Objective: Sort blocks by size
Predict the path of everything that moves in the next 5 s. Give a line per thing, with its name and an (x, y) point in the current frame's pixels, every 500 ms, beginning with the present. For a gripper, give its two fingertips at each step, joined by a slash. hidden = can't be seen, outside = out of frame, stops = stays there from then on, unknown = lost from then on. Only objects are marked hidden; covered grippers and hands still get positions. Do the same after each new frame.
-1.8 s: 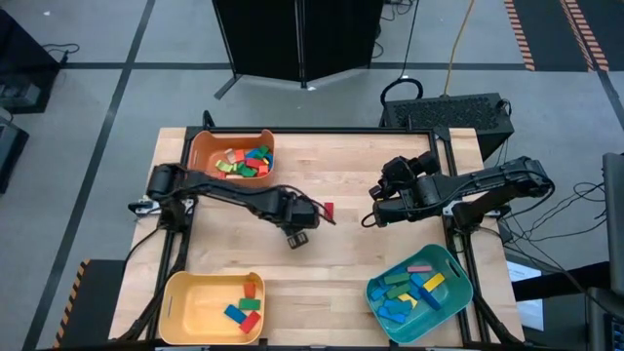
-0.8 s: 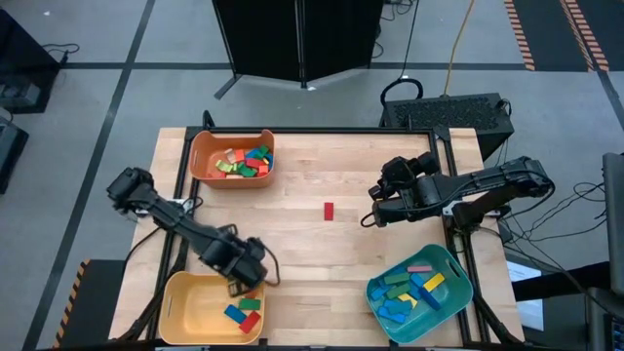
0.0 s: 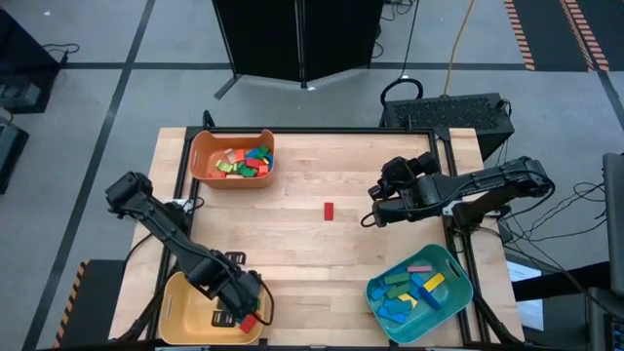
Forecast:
red rectangular block: (329, 212) (329, 212) (329, 212) (329, 212) (329, 212) (329, 212) (329, 212) (327, 212) (320, 216) (315, 218) (314, 220)
robot's left gripper: (239, 291)/(237, 302) (239, 283)/(239, 301) (244, 252)/(241, 273) (282, 208)/(279, 228) (312, 194)/(310, 214) (315, 196)/(316, 215) (312, 196)/(314, 214) (312, 200)/(314, 215) (313, 204)/(313, 218) (308, 208)/(306, 222) (302, 206)/(300, 220)
robot's right gripper: (385, 166)/(399, 157) (385, 167)/(399, 159) (385, 167)/(398, 159) (384, 171)/(397, 161) (366, 188)/(374, 178) (350, 193)/(353, 188) (339, 195)/(339, 195) (334, 203)/(334, 203) (322, 210)/(322, 210) (327, 203)/(327, 203) (321, 206)/(321, 206)

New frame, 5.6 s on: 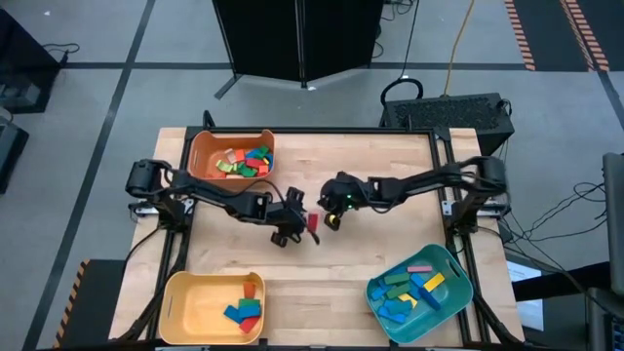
red rectangular block: (312, 222) (312, 222) (312, 222) (312, 222) hidden hidden (308, 216) (295, 209) (278, 214) (265, 229) (255, 251)
robot's left gripper: (306, 211)/(301, 224) (312, 207)/(318, 222) (305, 206)/(318, 219) (304, 210)/(318, 221) (310, 211)/(324, 222) (308, 214)/(318, 221) (308, 213)/(314, 218) (296, 202)/(301, 208) (275, 207)/(279, 215) (264, 224)/(266, 233) (256, 244)/(256, 254)
robot's right gripper: (316, 205)/(316, 205) (343, 191)/(343, 191) (346, 191)/(346, 191) (347, 191)/(347, 191) (347, 192)/(347, 192) (349, 192)/(349, 192) (349, 191)/(349, 191) (351, 189)/(351, 189) (351, 188)/(351, 188) (353, 184)/(353, 184) (357, 186)/(357, 186)

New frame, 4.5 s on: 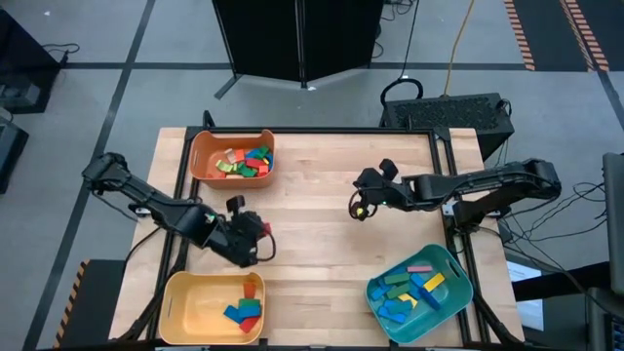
red rectangular block: (265, 229) (255, 251) (246, 269) (236, 288) (230, 294) stops
robot's left gripper: (264, 224)/(266, 233) (256, 244)/(256, 254) (238, 278)/(235, 288) (231, 293)/(230, 302) (239, 281)/(237, 297) (251, 249)/(249, 267) (260, 223)/(259, 241) (263, 210)/(262, 227) (265, 198)/(264, 214) (265, 189)/(266, 204) (259, 190)/(259, 201)
robot's right gripper: (353, 184)/(353, 184) (357, 186)/(357, 186) (357, 186)/(357, 186) (357, 190)/(357, 190) (358, 189)/(358, 189) (365, 186)/(365, 186) (383, 188)/(383, 188) (392, 194)/(392, 194) (384, 198)/(384, 198) stops

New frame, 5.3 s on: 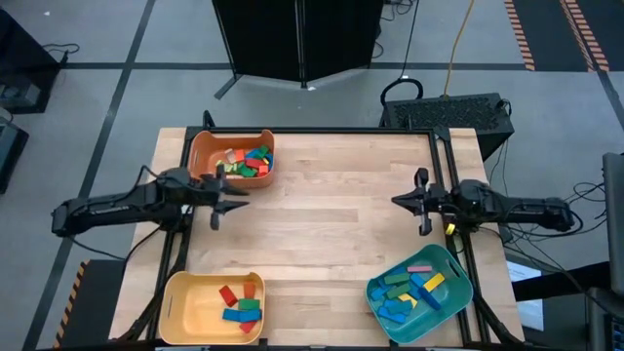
robot's left gripper: (250, 195)/(250, 203) (238, 199)/(238, 204) (242, 206)/(241, 210) (243, 207)/(242, 211) (244, 198)/(244, 202) stops

